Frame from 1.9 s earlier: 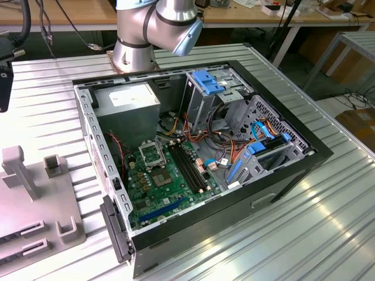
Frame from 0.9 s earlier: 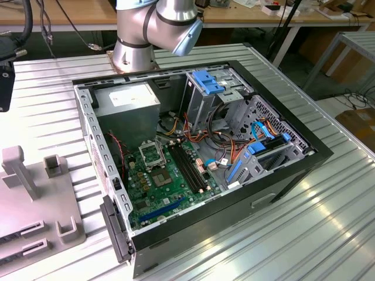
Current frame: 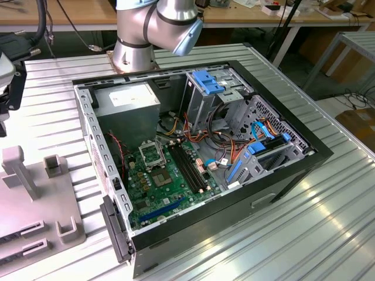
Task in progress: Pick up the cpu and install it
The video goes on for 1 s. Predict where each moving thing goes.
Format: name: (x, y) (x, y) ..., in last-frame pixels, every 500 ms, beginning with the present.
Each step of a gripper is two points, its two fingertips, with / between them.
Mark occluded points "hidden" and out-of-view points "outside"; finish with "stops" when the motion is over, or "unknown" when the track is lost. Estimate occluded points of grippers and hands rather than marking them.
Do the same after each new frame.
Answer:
gripper: outside (7, 131)/outside (13, 130)/outside

